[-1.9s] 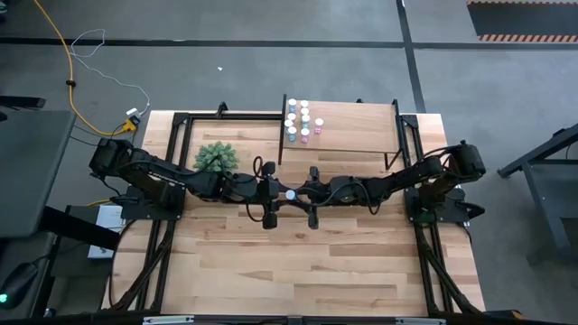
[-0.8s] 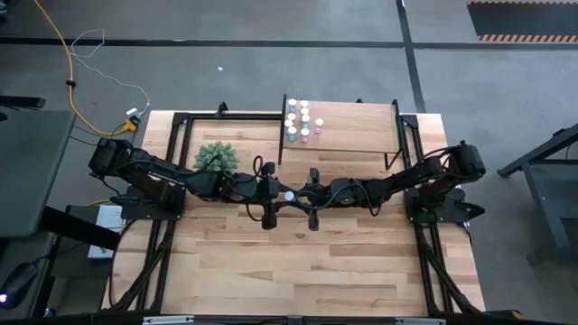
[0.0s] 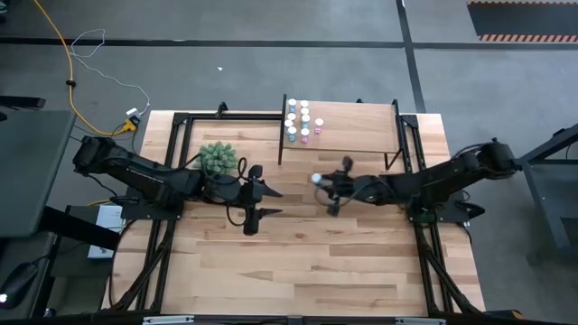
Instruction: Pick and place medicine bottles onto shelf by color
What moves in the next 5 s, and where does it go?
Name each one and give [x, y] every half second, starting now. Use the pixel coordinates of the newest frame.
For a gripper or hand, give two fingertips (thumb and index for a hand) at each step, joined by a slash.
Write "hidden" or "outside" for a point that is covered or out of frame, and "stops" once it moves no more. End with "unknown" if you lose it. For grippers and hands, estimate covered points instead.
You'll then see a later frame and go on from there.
blue medicine bottle with white cap: [317, 181] [319, 158] [321, 140] stops
robot's right gripper: [311, 184]/[313, 178] [328, 157]/[331, 154] [313, 142]/[317, 140] [314, 140]/[319, 138] [314, 141]/[319, 138] [314, 141]/[321, 137] [316, 142]/[324, 138] [314, 145]/[322, 141] [316, 136]/[324, 132] [311, 129]/[318, 125] [310, 130]/[317, 126]

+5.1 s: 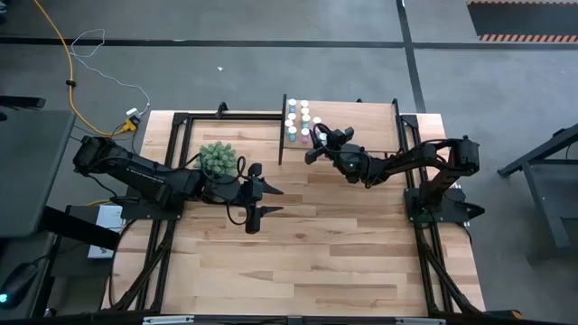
robot's left gripper: [284, 194]/[283, 208] [284, 194]/[283, 208] [284, 194]/[283, 208] [284, 194]/[284, 207] [284, 194]/[284, 207] [284, 194]/[284, 207] [284, 194]/[284, 207] [284, 194]/[284, 207] [276, 188]/[276, 201] [247, 171]/[247, 178] [232, 174]/[232, 174]
robot's right gripper: [309, 130]/[316, 126] [309, 132]/[316, 128] [311, 129]/[319, 125] [317, 121]/[325, 117] [321, 168]/[325, 161] [320, 155]/[320, 155] [321, 147]/[321, 147] [321, 142]/[321, 142] [314, 155]/[314, 155] [311, 161]/[311, 161] [312, 159]/[312, 159]

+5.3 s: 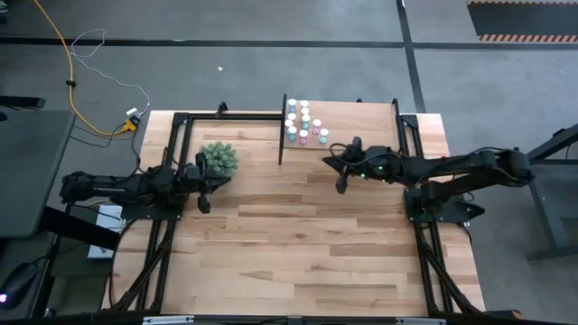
robot's left gripper: [231, 179]/[231, 179] [231, 177]/[231, 177] [231, 176]/[231, 177] [231, 177]/[231, 177] [231, 177]/[231, 177] [227, 175]/[227, 175] [226, 186]/[226, 186] [227, 192]/[227, 192] stops
robot's right gripper: [321, 159]/[321, 159] [338, 170]/[338, 170] [356, 172]/[356, 172] [363, 187]/[363, 187] [364, 190]/[364, 190] [364, 189]/[364, 189] [364, 183]/[364, 183] stops

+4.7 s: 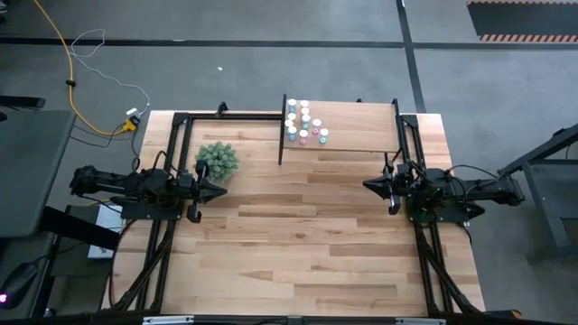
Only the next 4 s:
human hand: outside outside outside outside outside [0, 286]/[10, 279] [1, 282]/[14, 271] stops

